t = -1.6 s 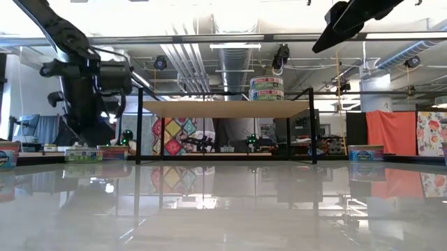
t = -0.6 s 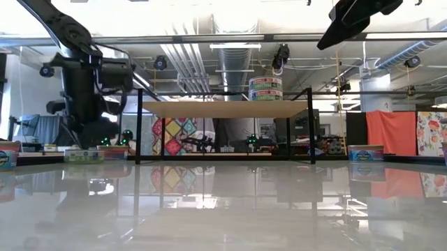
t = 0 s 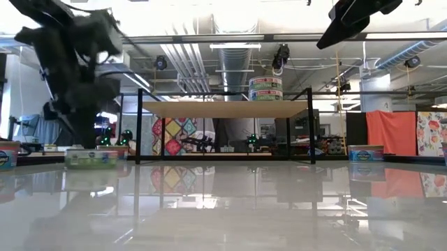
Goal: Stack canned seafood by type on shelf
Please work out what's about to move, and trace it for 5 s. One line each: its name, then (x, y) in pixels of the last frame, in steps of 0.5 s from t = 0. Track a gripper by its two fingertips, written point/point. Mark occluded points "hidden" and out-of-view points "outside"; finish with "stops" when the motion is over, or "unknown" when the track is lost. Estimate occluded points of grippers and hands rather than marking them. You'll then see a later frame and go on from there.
green tuna can: (91, 159) (127, 160) (163, 162) (200, 163) (207, 164) (214, 164) (226, 163) (228, 163) (235, 163) (240, 163) (245, 163)
robot's left gripper: (88, 154)/(88, 154) (87, 125)/(87, 125) (101, 170)/(101, 170) (212, 153)/(212, 153) (133, 142)/(133, 142) (176, 165)/(176, 165) (180, 166)/(180, 166) (156, 176)/(156, 176) (201, 174)/(201, 174) (216, 179)/(216, 179) (217, 178)/(217, 178)
robot's right gripper: (343, 24)/(320, 47) (338, 19)/(316, 44) (333, 49)/(309, 65) (329, 53)/(305, 67) (310, 77)/(281, 87) (293, 121)/(265, 118) (282, 148)/(264, 139) (279, 159)/(264, 151) (264, 157)/(251, 152) (253, 170)/(242, 166) (249, 170)/(240, 166)

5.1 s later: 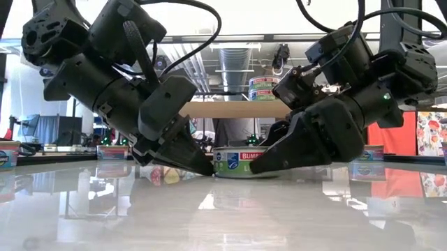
green tuna can: (246, 162) (267, 51) (268, 53) (265, 69) (264, 71) (267, 69) (268, 70) (266, 72) (264, 72) (265, 71) (269, 70)
robot's left gripper: (217, 175)/(217, 175) (199, 84)/(199, 84) (235, 23)/(235, 23) (258, 38)/(258, 38) (261, 58)/(261, 58) (265, 59)/(265, 59) (267, 56)/(267, 56) (271, 57)/(271, 57) (268, 65)/(268, 65) (264, 70)/(264, 70) (264, 71)/(264, 71)
robot's right gripper: (249, 165)/(240, 163) (275, 38)/(264, 57) (264, 47)/(268, 55) (261, 69)/(266, 76) (260, 74)/(266, 81) (262, 72)/(269, 79) (264, 74)/(270, 81) (260, 79)/(266, 86) (260, 80)/(266, 87) (262, 76)/(268, 84) (268, 70)/(272, 78)

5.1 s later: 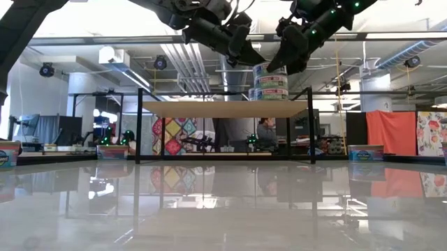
green tuna can: (271, 82) (268, 83) (266, 84) (263, 84) (263, 84) (263, 84) (262, 84) (264, 85) stops
green tuna can: (272, 95) (269, 95) (266, 96) (263, 96) (263, 96) (263, 96) (262, 97) (264, 97) stops
robot's left gripper: (264, 71)/(264, 71) (262, 73)/(262, 73) (257, 78)/(257, 78) (256, 79)/(256, 79) (256, 79)/(256, 79) (256, 79)/(256, 79) (256, 79)/(256, 79) (258, 67)/(258, 67) (228, 44)/(228, 44) (166, 63)/(166, 63) (150, 73)/(150, 73)
robot's right gripper: (268, 69)/(272, 77) (269, 73)/(272, 81) (261, 77)/(265, 83) (261, 77)/(265, 83) (262, 78)/(265, 83) (270, 87)/(271, 94) (272, 77)/(275, 84) (282, 59)/(285, 66) (291, 70)/(296, 74) (299, 86)/(309, 86) (304, 89)/(314, 88)

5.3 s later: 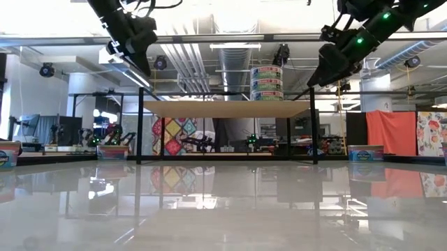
green tuna can: (266, 73) (266, 73) (271, 72) (278, 72) stops
wooden shelf with black frame: (227, 125) (227, 125) (233, 125) (240, 125) stops
green tuna can: (267, 85) (267, 85) (272, 85) (278, 84) stops
green tuna can: (267, 97) (267, 97) (272, 97) (278, 97) stops
robot's left gripper: (149, 76)/(149, 76) (146, 92)/(146, 92) (165, 109)/(165, 109) (162, 105)/(162, 105) (137, 99)/(137, 99) (121, 112)/(121, 112) (123, 134)/(123, 134) (128, 131)/(128, 131) (121, 132)/(121, 132) (115, 147)/(115, 147) (98, 148)/(98, 148)
robot's right gripper: (308, 85)/(319, 85) (308, 78)/(318, 81) (309, 81)/(320, 84) (315, 85)/(327, 86) (310, 80)/(326, 89) (305, 65)/(319, 77) (324, 61)/(336, 73) (323, 59)/(335, 71) (323, 59)/(335, 71) (323, 58)/(335, 71) (325, 50)/(330, 68)

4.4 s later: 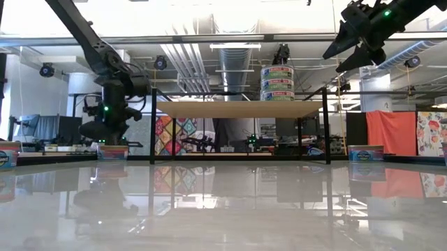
blue and pink salmon can: (112, 153) (114, 154) (115, 155) (117, 155) (131, 156) (145, 157) (159, 158) (170, 158) (172, 158) (175, 158) (167, 158)
robot's left gripper: (115, 145)/(115, 145) (103, 148)/(103, 148) (95, 149)/(95, 149) (116, 150)/(116, 150) (154, 112)/(154, 112) (98, 140)/(98, 140) (114, 159)/(114, 159) (136, 159)/(136, 159) (106, 140)/(106, 140) (152, 141)/(152, 141) (137, 130)/(137, 130)
robot's right gripper: (323, 59)/(335, 71) (325, 52)/(330, 69) (317, 32)/(318, 51) outside/(289, 27) (296, 14)/(284, 44) (225, 109)/(241, 111) (179, 151)/(208, 141) (192, 157)/(216, 142) (219, 142)/(233, 128) (177, 145)/(205, 141) (206, 160)/(224, 147)

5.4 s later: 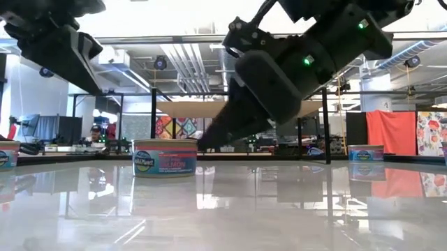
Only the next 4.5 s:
blue and pink salmon can: (165, 158) (165, 158) (165, 158) (164, 158) (159, 158) (160, 152) (160, 111) (169, 44) (181, 62) (193, 80)
robot's left gripper: (99, 94)/(99, 94) (97, 113)/(95, 113) (104, 127)/(91, 126) (134, 149)/(117, 156) (153, 170)/(137, 179) (164, 169)/(149, 176) (162, 129)/(148, 113) (171, 47)/(170, 30) (184, 69)/(186, 61) (192, 86)/(194, 81)
robot's right gripper: (204, 145)/(218, 138) (196, 150)/(208, 149) (197, 153)/(210, 151) (201, 157)/(217, 154) (190, 147)/(210, 148) (182, 158)/(204, 156) (193, 99)/(208, 108) outside/(209, 12) (193, 15)/(201, 27) (191, 58)/(194, 60)

